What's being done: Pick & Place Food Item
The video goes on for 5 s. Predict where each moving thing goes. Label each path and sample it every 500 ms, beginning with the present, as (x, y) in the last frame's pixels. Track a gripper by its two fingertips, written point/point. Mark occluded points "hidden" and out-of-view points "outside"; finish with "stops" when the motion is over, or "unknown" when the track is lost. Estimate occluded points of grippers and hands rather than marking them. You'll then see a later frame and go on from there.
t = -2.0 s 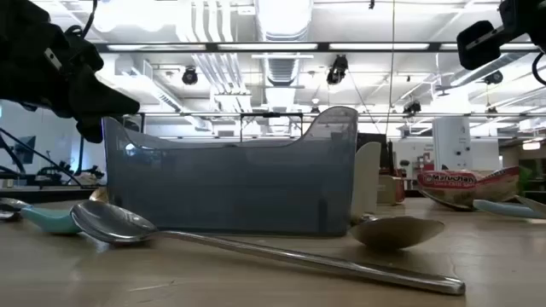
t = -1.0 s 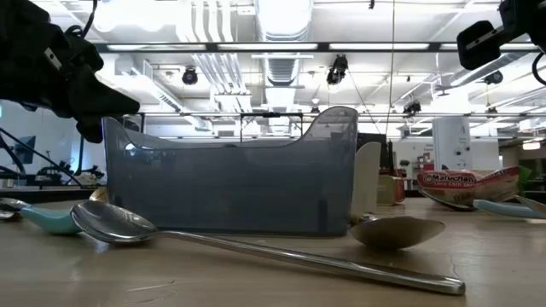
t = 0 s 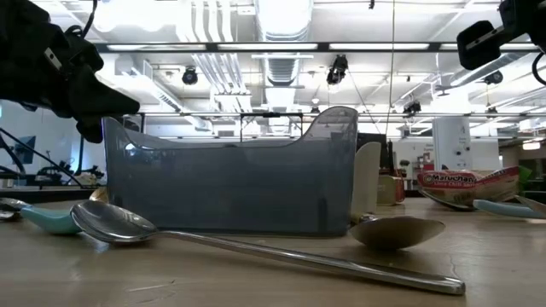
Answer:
robot's left gripper: (137, 109)/(137, 109) (137, 109)/(137, 109) (138, 109)/(137, 109) (150, 35)/(150, 34) (150, 44)/(150, 44) (151, 51)/(151, 51) (153, 43)/(153, 43) (157, 49)/(158, 48) (158, 51)/(159, 48) (158, 56)/(160, 41) (158, 57)/(160, 41)
robot's right gripper: outside outside outside (440, 2)/(440, 3) outside outside outside (400, 0)/(400, 1) outside/(389, 1) (392, 10)/(393, 31) (442, 72)/(439, 80)

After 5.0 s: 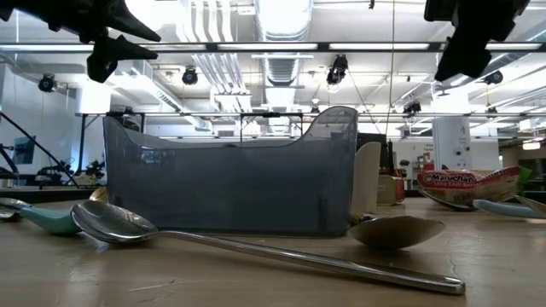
Maruchan ramen packet: (472, 188) (472, 188) (472, 188) (472, 188) (472, 188) (472, 188) (472, 188) (474, 189) (473, 184) (474, 151) (404, 81)
robot's right gripper: (442, 72)/(439, 80) (447, 81)/(447, 81) (476, 89)/(473, 96) (500, 136)/(485, 142) (499, 152)/(491, 150) (516, 164)/(506, 161) (510, 181)/(491, 168) (511, 192)/(501, 184) (503, 173)/(503, 173) (485, 114)/(485, 114) (409, 39)/(409, 39)

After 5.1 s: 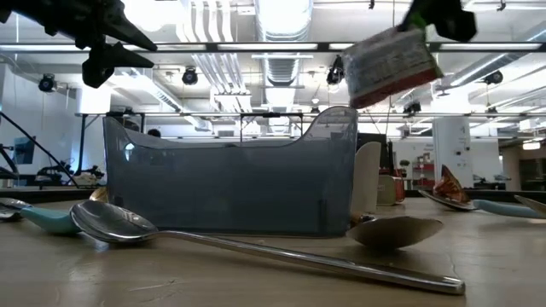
Maruchan ramen packet: (390, 67) (329, 87) (289, 123) (272, 138) (262, 147) (259, 157) (255, 167) (253, 170) hidden hidden hidden
robot's right gripper: (397, 35)/(397, 35) (328, 56)/(328, 56) (286, 95)/(286, 95) (275, 110)/(275, 110) (266, 117)/(266, 118) (258, 131)/(258, 131) (257, 142)/(257, 142) (255, 143)/(255, 143) (237, 147)/(240, 149) (228, 134)/(247, 145) (289, 113)/(308, 117)

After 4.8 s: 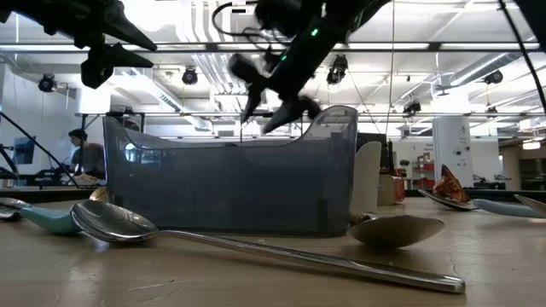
orange snack packet: (450, 187) (450, 187) (450, 187) (450, 187) (450, 187) (450, 187) (447, 188) (444, 183) (436, 158) (409, 114) (361, 90)
robot's right gripper: (248, 121)/(267, 130) (357, 112)/(374, 110) (428, 142)/(450, 139) (448, 171)/(470, 163) (442, 176)/(463, 168) (448, 182)/(468, 174) (454, 188)/(458, 186) (451, 185)/(451, 185) (443, 130)/(443, 130) (413, 83)/(413, 83) (350, 59)/(350, 59)

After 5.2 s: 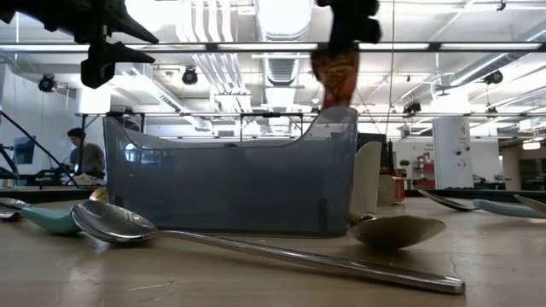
orange snack packet: (336, 85) (287, 107) (276, 127) (265, 148) (259, 161) stops
robot's left gripper: (155, 61)/(157, 43) (154, 62)/(157, 44) (153, 64)/(156, 47) (152, 66)/(155, 48) (152, 66)/(155, 49) (152, 66)/(155, 49) (152, 66)/(155, 49) (151, 67)/(154, 50) (149, 64)/(151, 45) (148, 58)/(148, 38) (139, 68)/(134, 51)
robot's right gripper: (328, 58)/(328, 58) (282, 79)/(282, 80) (263, 101)/(263, 101) (256, 126)/(256, 126) (255, 134)/(255, 134) (254, 133)/(257, 135) (253, 117)/(260, 121) (333, 81)/(339, 87) (440, 115)/(452, 123) (504, 182)/(512, 183) (505, 219)/(509, 215)

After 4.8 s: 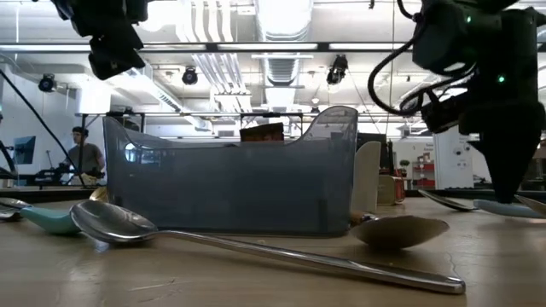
dark metal spoon: (488, 204) (486, 205) (479, 194) (391, 133) (303, 72) (272, 74) (259, 81) (259, 100) (266, 130) (262, 159) (258, 182)
robot's left gripper: (142, 67)/(140, 50) (139, 65)/(133, 49) (140, 68)/(134, 51) (140, 70)/(136, 54) (145, 69)/(141, 54) (108, 26)/(95, 15) (96, 22)/(84, 10) (104, 7)/outside outside outside outside
robot's right gripper: (508, 206)/(511, 202) (508, 224)/(509, 222) (481, 195)/(481, 195) (387, 89)/(387, 90) (278, 54)/(278, 54) (248, 73)/(248, 73) (235, 81)/(236, 82) (241, 104)/(242, 104) (245, 127)/(245, 128) (248, 143)/(248, 143) (229, 176)/(230, 177)

